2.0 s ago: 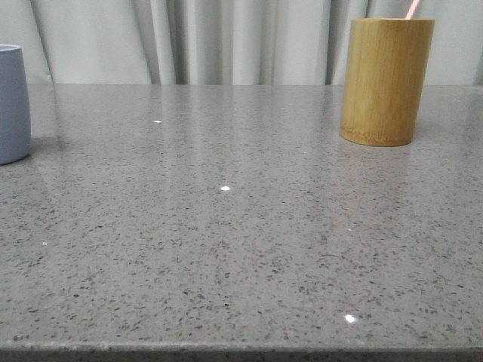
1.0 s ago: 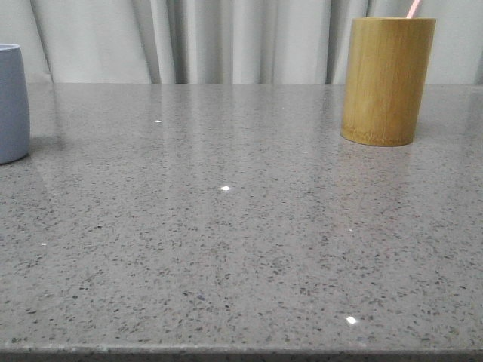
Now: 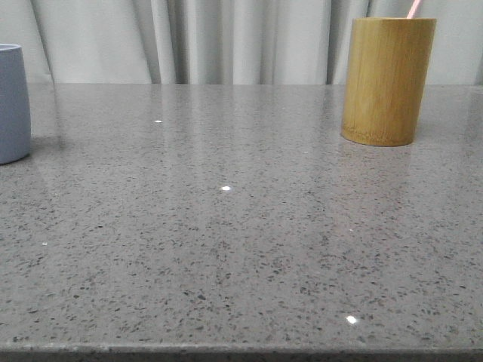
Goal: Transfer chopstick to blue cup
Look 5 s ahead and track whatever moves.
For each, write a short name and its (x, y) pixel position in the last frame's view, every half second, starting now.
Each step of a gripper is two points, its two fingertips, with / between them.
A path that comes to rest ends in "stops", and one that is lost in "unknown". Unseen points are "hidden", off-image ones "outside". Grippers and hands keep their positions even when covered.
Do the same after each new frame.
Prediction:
blue cup: (8, 104) (8, 104) (8, 104) (8, 104) (8, 104) (8, 97) (64, 66) (165, 52) (217, 89) (228, 96) (231, 97)
black gripper: outside outside outside outside outside outside outside outside (194, 65)/(208, 61) (191, 62)/(213, 58) (172, 27)/(228, 21)

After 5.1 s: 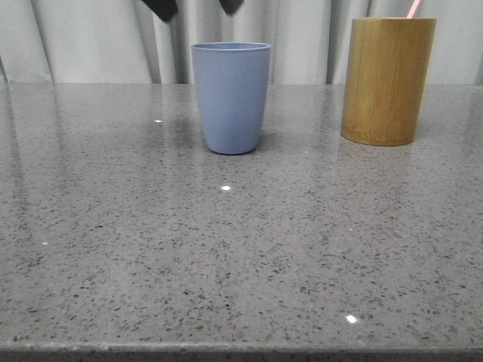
pink chopstick: (403, 33) (403, 33) (403, 33) (403, 33) (403, 33) (403, 33) (404, 33) (400, 28) (406, 20) hidden hidden

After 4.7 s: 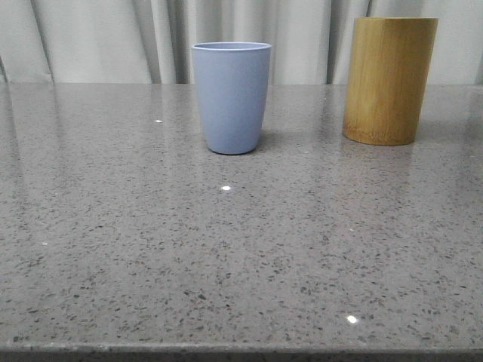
pink chopstick: hidden (232, 24) (235, 33) (236, 40) stops

